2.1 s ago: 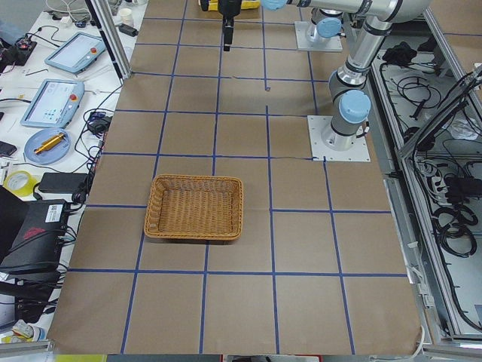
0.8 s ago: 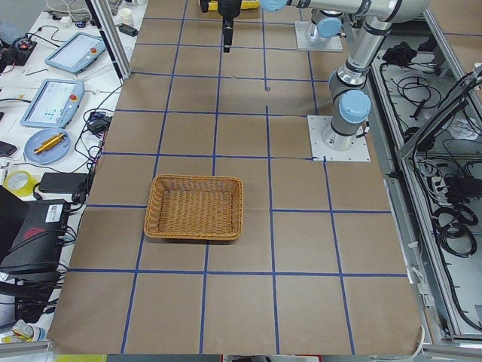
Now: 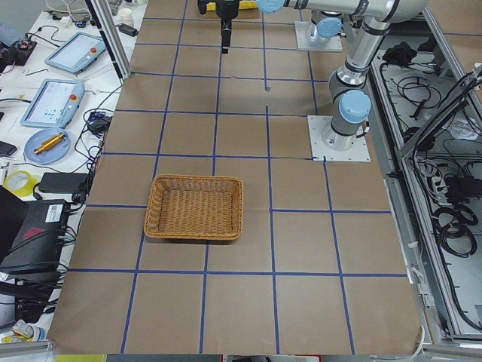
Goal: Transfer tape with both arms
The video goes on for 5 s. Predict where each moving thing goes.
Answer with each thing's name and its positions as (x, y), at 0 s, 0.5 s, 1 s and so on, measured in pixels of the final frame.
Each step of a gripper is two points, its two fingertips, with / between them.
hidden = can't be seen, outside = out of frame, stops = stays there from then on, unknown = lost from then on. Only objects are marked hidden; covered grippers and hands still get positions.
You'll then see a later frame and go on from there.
robot's right gripper: outside outside outside outside outside outside outside outside outside outside (207, 23)/(208, 21)

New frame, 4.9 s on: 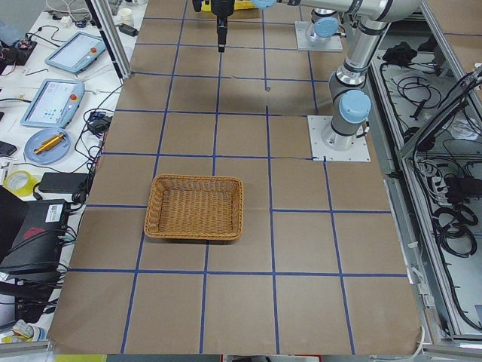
yellow tape roll: hidden hidden (212, 65) (212, 72) (212, 75) (212, 75) (212, 75) (211, 75) (211, 75) (209, 76) (200, 84)
robot's left gripper: (221, 53)/(221, 38) (221, 53)/(221, 38) (221, 53)/(221, 38) (222, 53)/(221, 38) (221, 54)/(221, 39) (211, 62)/(211, 47) (207, 66)/(207, 53) (208, 80)/(207, 69) (211, 85)/(210, 74) (210, 81)/(210, 78) (200, 80)/(200, 77)
robot's right gripper: (207, 10)/(208, 8) (210, 51)/(211, 49) (208, 72)/(210, 70) (208, 77)/(210, 74) (200, 57)/(206, 49) (203, 6)/outside outside outside stops

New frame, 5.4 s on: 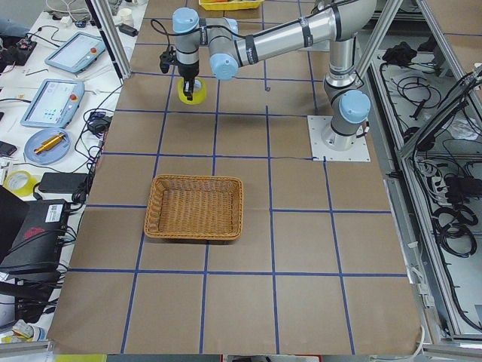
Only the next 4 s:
yellow tape roll: (192, 90) (202, 153) (204, 183) (201, 192) (198, 201) stops
robot's left gripper: (190, 109)/(190, 105) (202, 170)/(204, 165) (196, 204)/(198, 199) (193, 214)/(195, 209) (190, 209)/(196, 192) (191, 141)/(196, 123) (211, 76)/(209, 61) (224, 55)/(220, 42) (227, 55)/(224, 41)

